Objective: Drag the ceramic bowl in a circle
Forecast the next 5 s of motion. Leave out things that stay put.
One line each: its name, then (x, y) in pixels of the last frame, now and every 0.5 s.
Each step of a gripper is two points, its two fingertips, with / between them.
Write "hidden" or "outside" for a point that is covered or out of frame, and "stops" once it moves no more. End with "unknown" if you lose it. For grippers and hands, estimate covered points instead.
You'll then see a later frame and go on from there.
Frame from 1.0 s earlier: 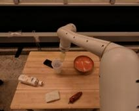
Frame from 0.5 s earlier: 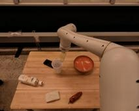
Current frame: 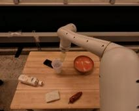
red ceramic bowl: (84, 64) (84, 64) (84, 64) (84, 64) (84, 64) (84, 64) (84, 64) (87, 66) (92, 68) (89, 70) (81, 67)
robot's right gripper: (65, 51)/(62, 63) (65, 51)/(62, 63) (65, 51)/(62, 63) (65, 51)/(62, 63) (72, 58)/(69, 69) (79, 64)/(75, 74) (80, 68)/(76, 76) (83, 72)/(81, 75) (87, 75)/(87, 76) (83, 77)/(83, 77) (73, 74)/(72, 75)

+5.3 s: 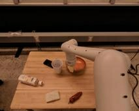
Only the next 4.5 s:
red ceramic bowl: (76, 64) (83, 62) (91, 65) (85, 69) (76, 65) (80, 63) (86, 63) (89, 65) (83, 67) (82, 68)
robot's right gripper: (72, 72)/(72, 72) (80, 69)/(80, 70) (87, 73)/(87, 74) (81, 75)/(80, 76) (71, 72)/(71, 73) (75, 68)/(75, 69) (84, 70)/(84, 70) (85, 70)/(83, 75) (80, 69)/(77, 78) (81, 68)/(77, 76)

